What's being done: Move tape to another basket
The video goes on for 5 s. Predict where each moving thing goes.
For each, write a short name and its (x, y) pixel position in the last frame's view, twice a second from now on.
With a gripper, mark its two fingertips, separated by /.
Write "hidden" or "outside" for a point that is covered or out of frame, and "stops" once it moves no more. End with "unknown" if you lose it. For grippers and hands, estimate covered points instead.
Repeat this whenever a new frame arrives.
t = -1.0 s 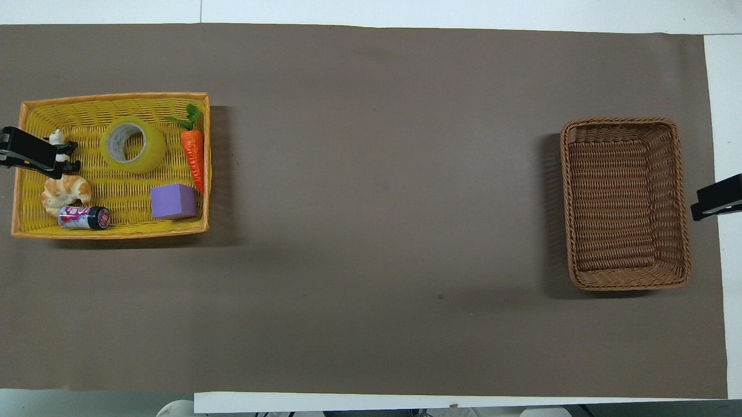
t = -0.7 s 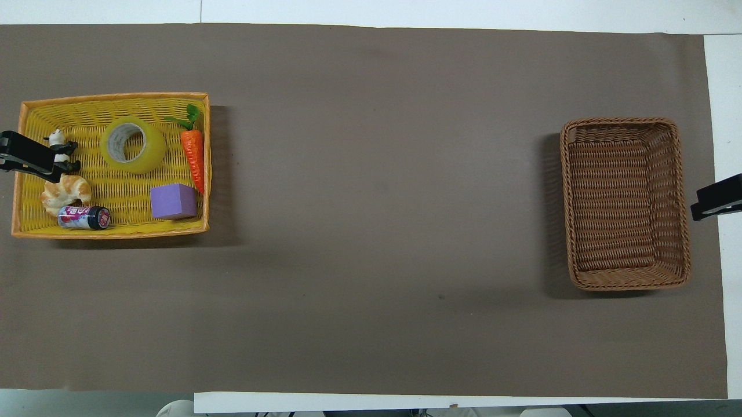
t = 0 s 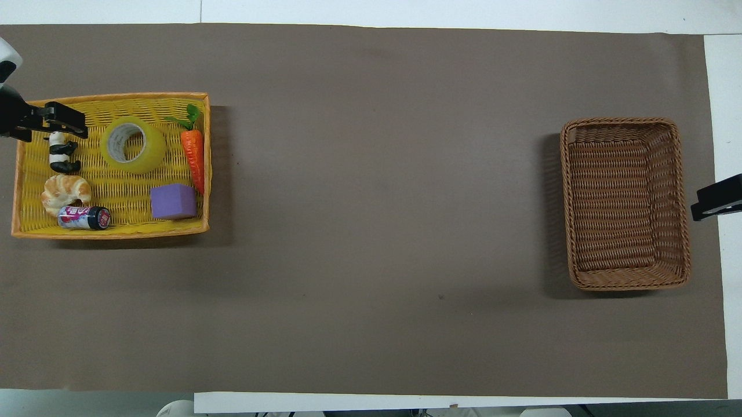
yellow tape roll: (133, 146) (133, 146) (133, 146) (137, 143) (189, 103) (320, 118) (349, 132) (364, 143) (366, 150) stops
robot's left gripper: (81, 131)/(28, 135) (113, 140)/(74, 143) (131, 148)/(102, 151) (121, 150)/(112, 151) (153, 108)/(142, 110) (314, 131)/(303, 134) (331, 141)/(321, 143) (346, 150)/(335, 152) (346, 157)/(336, 160) stops
robot's right gripper: outside/(698, 213) outside/(698, 213) outside/(698, 213) outside/(698, 213) outside/(698, 213) outside/(698, 213) outside/(682, 211) (564, 158)/(530, 153) (433, 133)/(417, 110) (400, 144)/(387, 120) (400, 157)/(385, 138)

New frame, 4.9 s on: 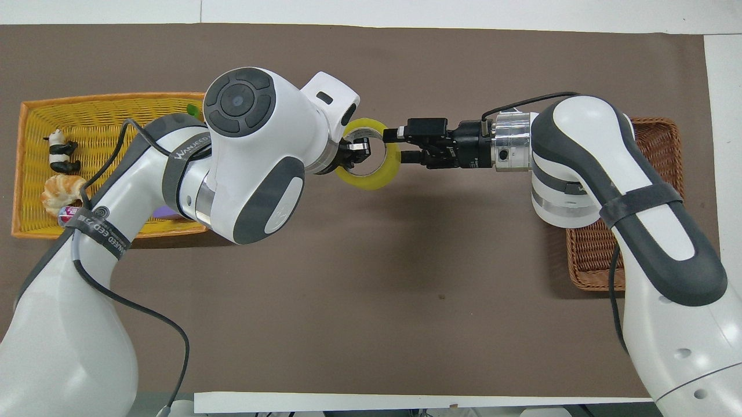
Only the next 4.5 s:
yellow tape roll: (368, 154) (368, 154) (369, 154) (379, 149) (501, 140) (611, 175) (616, 202) stops
robot's left gripper: (348, 161)/(338, 163) (348, 160)/(337, 163) (349, 161)/(339, 164) (340, 151)/(302, 159) (151, 113)/(96, 129) (27, 113)/outside (16, 130)/outside outside (12, 158)/outside (23, 171)/outside
robot's right gripper: (401, 156)/(387, 137) (390, 159)/(376, 145) (385, 156)/(376, 147) (390, 154)/(381, 144) (493, 138)/(489, 128) (631, 177)/(629, 172) (627, 206)/(625, 203) (619, 208)/(616, 207) (652, 184)/(634, 191) (728, 164)/(688, 177)

